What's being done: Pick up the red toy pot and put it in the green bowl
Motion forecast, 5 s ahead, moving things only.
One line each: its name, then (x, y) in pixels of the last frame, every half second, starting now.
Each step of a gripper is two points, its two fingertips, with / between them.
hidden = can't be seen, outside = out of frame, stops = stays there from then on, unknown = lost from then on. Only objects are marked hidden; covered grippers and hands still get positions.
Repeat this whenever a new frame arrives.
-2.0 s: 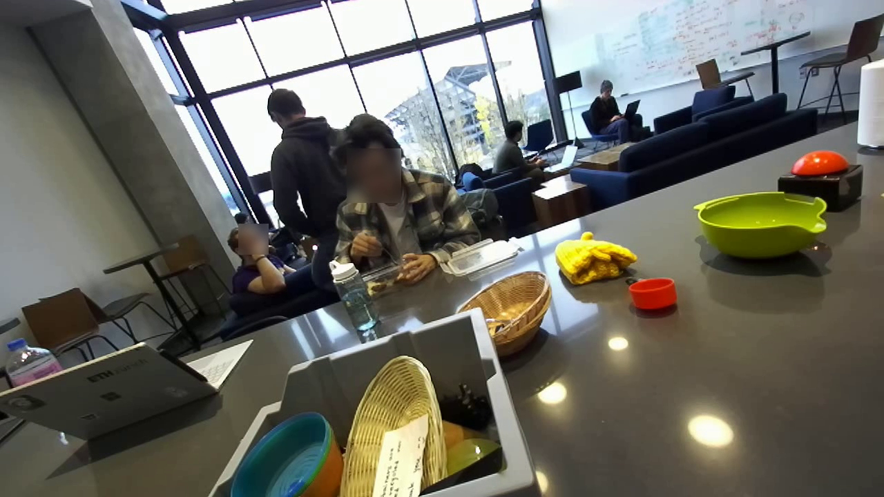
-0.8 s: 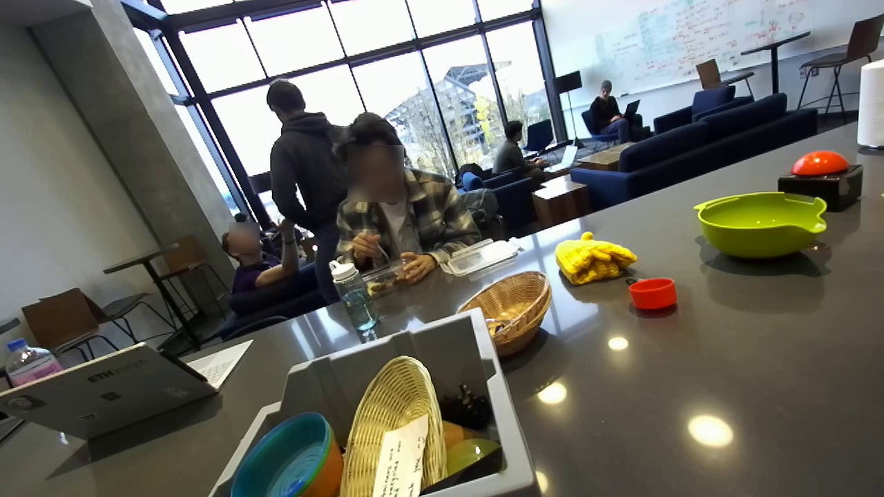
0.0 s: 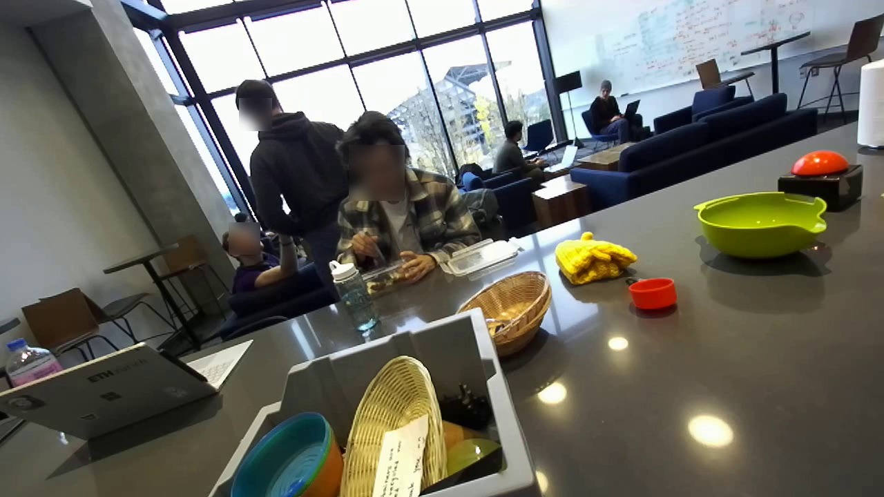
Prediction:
red toy pot with silver handle: (652, 294) (652, 294) (652, 294) (652, 294) (652, 294) (681, 290) (742, 283) (795, 280) (832, 286) (868, 292) (870, 293)
robot gripper: outside outside outside outside outside outside outside (849, 134)/(883, 142) (847, 134)/(882, 145) (845, 134)/(881, 149) (876, 146)/(883, 149)

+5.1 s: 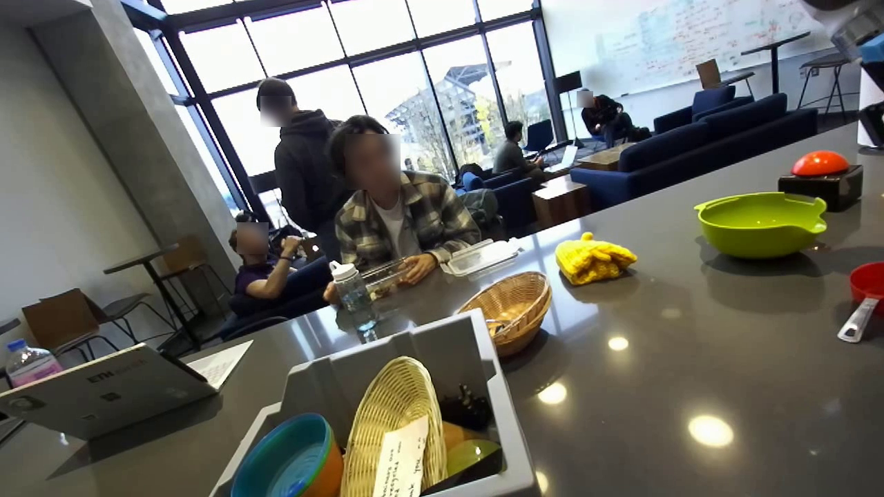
robot gripper: (880, 148)/(883, 149) outside outside outside outside outside outside (814, 208)/(882, 200) (811, 222)/(883, 218) (824, 240)/(883, 237) (840, 250)/(883, 246)

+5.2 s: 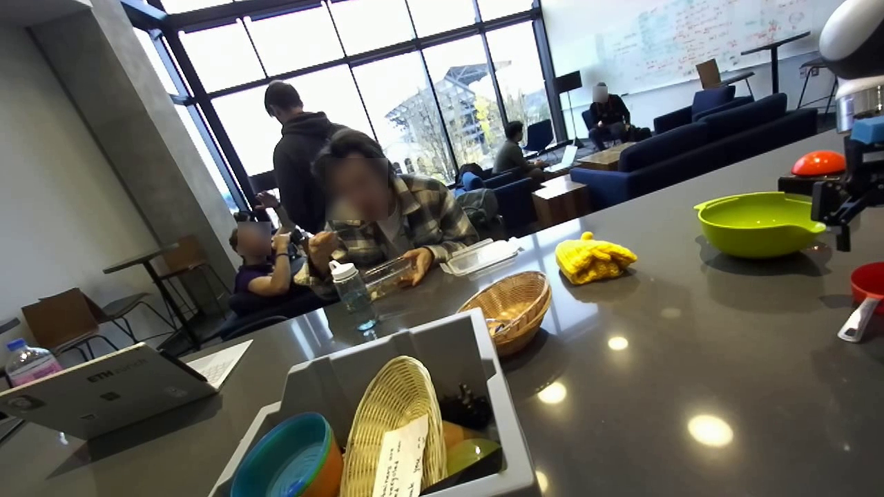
red toy pot with silver handle: (870, 293) (870, 293) (870, 293) (870, 293) (870, 293) (870, 293) (865, 286) (858, 279) (855, 264) (838, 230) (806, 188)
robot gripper: (844, 251)/(883, 247) (871, 255)/(883, 252) (881, 264)/(883, 260) (883, 274)/(883, 269) (883, 283)/(883, 276) (883, 283)/(883, 277) (883, 278)/(883, 275) (883, 273)/(883, 272) (883, 258)/(883, 257) (868, 224)/(871, 223) (835, 181)/(842, 180)

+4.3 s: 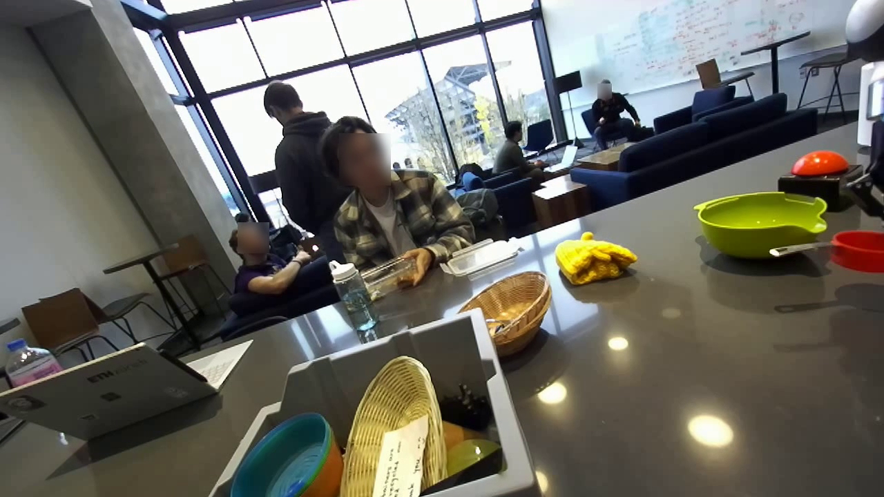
red toy pot with silver handle: (852, 250) (821, 208) (789, 166) (772, 166) (764, 194) (757, 221) (754, 231) stops
robot gripper: (883, 244)/(883, 243) (851, 201)/(855, 200) (817, 158)/(826, 157) (797, 150)/(813, 147) (785, 164)/(810, 160) (773, 179)/(808, 172) (759, 182)/(816, 170) (768, 183)/(833, 167) (803, 188)/(869, 170) (820, 192)/(881, 173) (828, 197)/(882, 175)

